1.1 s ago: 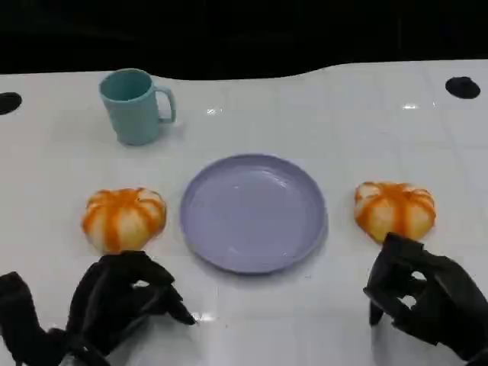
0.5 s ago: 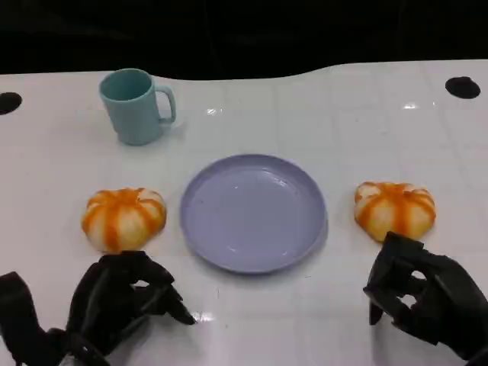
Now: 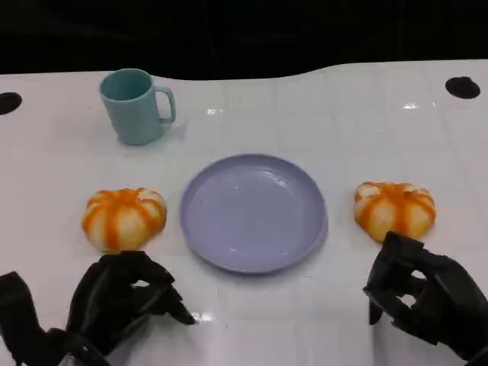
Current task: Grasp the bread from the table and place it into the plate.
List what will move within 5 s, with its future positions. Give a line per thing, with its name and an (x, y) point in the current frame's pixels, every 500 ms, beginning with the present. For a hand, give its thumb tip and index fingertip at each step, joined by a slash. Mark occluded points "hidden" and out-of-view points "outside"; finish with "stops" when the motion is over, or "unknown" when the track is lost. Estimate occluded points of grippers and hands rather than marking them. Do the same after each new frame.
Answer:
orange striped bread roll: (395, 213) (395, 213) (395, 213) (395, 213) (395, 213) (395, 213) (395, 212) (396, 207) (403, 200) (386, 184) (337, 164)
right robot hand: (364, 289)/(370, 287) (379, 268)/(354, 239) (384, 257)/(363, 193) (393, 254)/(366, 173) (394, 257)/(359, 178) (392, 259)/(352, 188) (388, 256)/(353, 190) (384, 245)/(358, 185) (388, 233)/(366, 190) (365, 214)/(352, 171) (319, 199)/(305, 158)

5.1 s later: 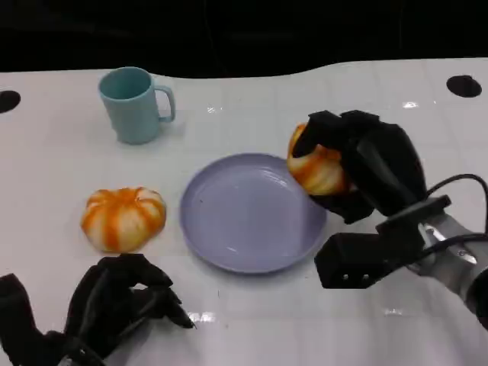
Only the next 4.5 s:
orange striped bread roll: (326, 160) (279, 172) (267, 188) (248, 215) (242, 230) stops
right robot hand: (310, 197)/(294, 156) (267, 207)/(246, 168) (258, 223)/(229, 173) (247, 215)/(224, 146) (255, 216)/(233, 138) (282, 231)/(262, 172) (318, 266)/(312, 238) (349, 312)/(355, 305) (361, 319)/(370, 319) (365, 300)/(374, 303)

